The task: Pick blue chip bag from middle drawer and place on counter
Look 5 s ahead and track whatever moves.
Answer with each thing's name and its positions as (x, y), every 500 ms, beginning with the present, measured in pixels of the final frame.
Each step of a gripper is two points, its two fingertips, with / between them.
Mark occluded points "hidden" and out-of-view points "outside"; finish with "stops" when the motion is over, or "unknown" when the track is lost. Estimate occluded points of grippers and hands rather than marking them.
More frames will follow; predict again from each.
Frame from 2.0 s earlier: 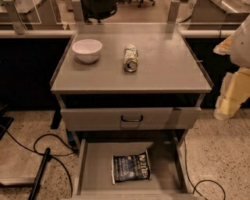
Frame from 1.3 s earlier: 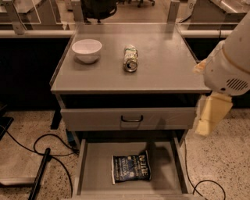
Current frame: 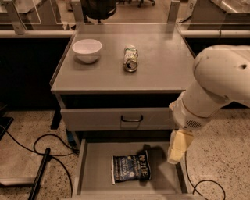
robot gripper: (171, 162)/(170, 106) (166, 164)/(165, 114) (159, 168)/(157, 120) (152, 173)/(150, 127) (141, 182)/(139, 139) (132, 190)/(131, 148) (132, 191)/(132, 151) (133, 192)/(134, 153) (136, 189)/(138, 153) (136, 188)/(139, 153) (136, 186)/(139, 153)

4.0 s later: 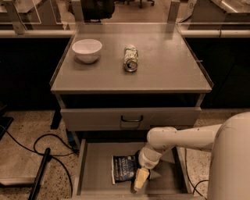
blue chip bag: (131, 168) (131, 168) (131, 168) (131, 167) (131, 166) (131, 166) (131, 167) (132, 166) (133, 164) (136, 159) (139, 157)
robot gripper: (136, 189)/(138, 153) (136, 188)/(139, 153) (136, 186)/(139, 153) (136, 186)/(139, 153) (135, 185)/(138, 155) (136, 181)/(138, 160) (136, 178)/(138, 164) (137, 173)/(138, 165) (139, 169)/(139, 163) (142, 164)/(142, 159) (144, 162)/(145, 157)

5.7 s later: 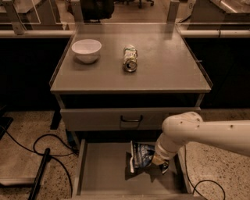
blue chip bag: (149, 157) (156, 151) (155, 149) (156, 141) (157, 132) (163, 121) (176, 104) (175, 96) (176, 87) (178, 78) (179, 68)
robot gripper: (154, 162)/(154, 157) (162, 157)/(162, 151) (161, 155)/(161, 150) (162, 147)/(162, 141) (163, 138)/(164, 133) (169, 128)/(169, 122) (182, 112)/(183, 105) (181, 104)/(181, 98) (181, 95)/(181, 89) (183, 86)/(182, 80) (184, 76)/(184, 71)

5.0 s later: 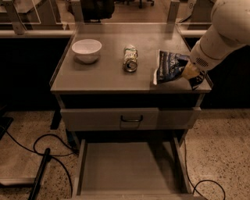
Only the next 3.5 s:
blue chip bag: (179, 68) (178, 61) (176, 54) (174, 59) (172, 64) (171, 65) (171, 65) (170, 66)
robot gripper: (184, 76)/(184, 71) (182, 69)/(181, 63) (180, 61)/(179, 56) (178, 66)/(177, 61) (176, 71)/(176, 66) (175, 73)/(176, 64) (174, 74)/(176, 62) (171, 77)/(177, 59)

